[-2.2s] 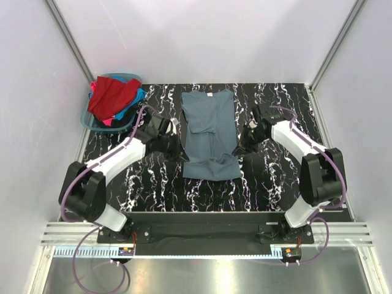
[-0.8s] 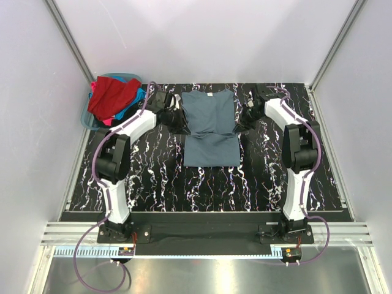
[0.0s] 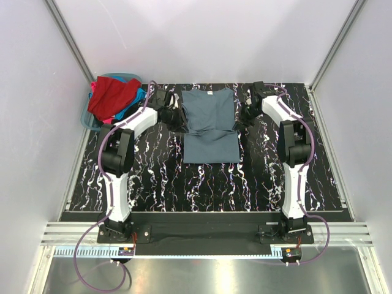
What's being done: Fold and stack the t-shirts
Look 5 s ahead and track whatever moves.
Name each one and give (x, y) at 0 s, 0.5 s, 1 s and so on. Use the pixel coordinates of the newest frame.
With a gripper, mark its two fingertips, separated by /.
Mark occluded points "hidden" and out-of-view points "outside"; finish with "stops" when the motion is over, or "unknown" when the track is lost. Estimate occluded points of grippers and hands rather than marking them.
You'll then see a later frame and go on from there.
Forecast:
grey-blue t-shirt: (210, 127) (210, 126) (210, 126) (210, 126) (210, 126) (210, 126) (210, 126) (210, 126) (210, 142) (208, 145) (208, 141)
robot's left gripper: (188, 131)/(188, 131) (188, 130)/(188, 130) (188, 125)/(188, 125) (178, 125)/(193, 119) (181, 135)/(198, 130) (177, 159)/(192, 155) (180, 160)/(190, 157) (186, 159)/(186, 159) (183, 174)/(183, 174) (176, 176)/(176, 176) (176, 139)/(176, 139)
robot's right gripper: (234, 129)/(234, 129) (234, 125)/(234, 125) (234, 123)/(234, 123) (226, 111)/(241, 118) (231, 129)/(247, 137) (235, 151)/(247, 157) (234, 155)/(243, 158) (238, 158)/(238, 158) (237, 175)/(237, 175) (236, 178)/(236, 178) (236, 143)/(236, 143)

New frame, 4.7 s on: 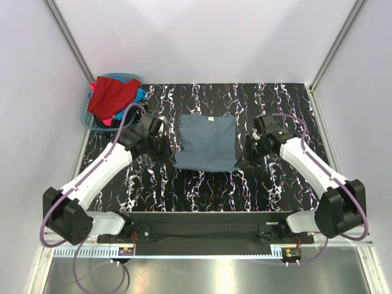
grey-blue t-shirt: (208, 143) (209, 139) (210, 136) (211, 133) (212, 127) (211, 124) stops
robot's left gripper: (175, 162)/(175, 162) (176, 135)/(176, 135) (181, 121)/(181, 121) (182, 114)/(182, 114) (178, 114)/(184, 111) (177, 109)/(182, 106) (191, 120)/(191, 120) (189, 112)/(189, 112) (179, 108)/(191, 104) (169, 125)/(187, 121) (150, 129)/(169, 124)
robot's right gripper: (236, 166)/(236, 166) (237, 139)/(237, 139) (238, 125)/(238, 125) (234, 114)/(234, 114) (225, 102)/(235, 107) (229, 99)/(231, 100) (226, 107)/(226, 107) (229, 107)/(229, 107) (225, 96)/(239, 101) (229, 111)/(245, 116) (213, 99)/(231, 103)

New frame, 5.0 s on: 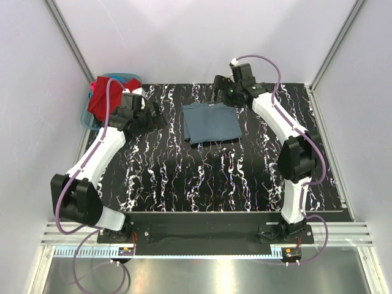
grey-blue t-shirt: (212, 123) (212, 123) (212, 123) (212, 123) (212, 123) (212, 123) (212, 123) (215, 122) (220, 120) stops
robot's left gripper: (148, 131)/(167, 125) (136, 137)/(154, 129) (134, 137)/(153, 130) (135, 136)/(154, 130) (135, 136)/(154, 130) (132, 134)/(152, 128) (130, 138)/(149, 131) (130, 139)/(150, 132) (131, 140)/(151, 133) stops
robot's right gripper: (209, 100)/(227, 104) (208, 115)/(226, 119) (208, 114)/(226, 117) (208, 113)/(226, 116) (200, 105)/(219, 108) (204, 118)/(222, 120) (195, 123)/(214, 123) (198, 128)/(215, 128) (208, 108)/(227, 110) (242, 100)/(257, 105) (236, 117)/(250, 121)

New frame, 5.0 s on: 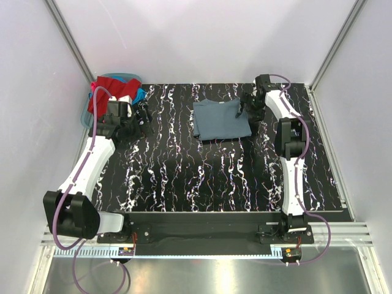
grey-blue t-shirt: (222, 119) (222, 119) (253, 109) (275, 103) (287, 101) stops
robot's left gripper: (133, 139)/(153, 133) (134, 140)/(154, 134) (132, 134)/(152, 128) (127, 128)/(147, 121) (133, 125)/(153, 117) (134, 118)/(155, 113) (136, 130)/(157, 125) (138, 129)/(158, 123) (132, 127)/(150, 118) (128, 127)/(146, 117) (128, 116)/(147, 109)
robot's right gripper: (236, 117)/(250, 121) (243, 120)/(243, 120) (275, 103)/(275, 103) (304, 102)/(304, 102) (305, 97)/(311, 98) (306, 75)/(325, 81) (285, 99)/(298, 110) (287, 91)/(298, 104) (260, 86)/(273, 98) (271, 94)/(288, 103) (266, 84)/(282, 94)

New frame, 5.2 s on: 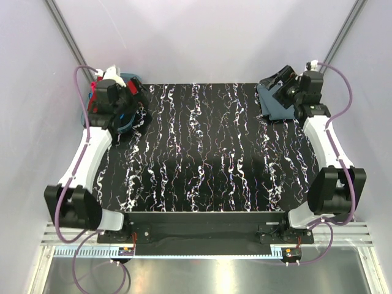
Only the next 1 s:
robot's left gripper: (133, 102)/(151, 94) (139, 109)/(156, 100) (138, 111)/(155, 103)
robot's right gripper: (261, 81)/(273, 94) (264, 98)/(277, 111) (261, 102)/(276, 113)

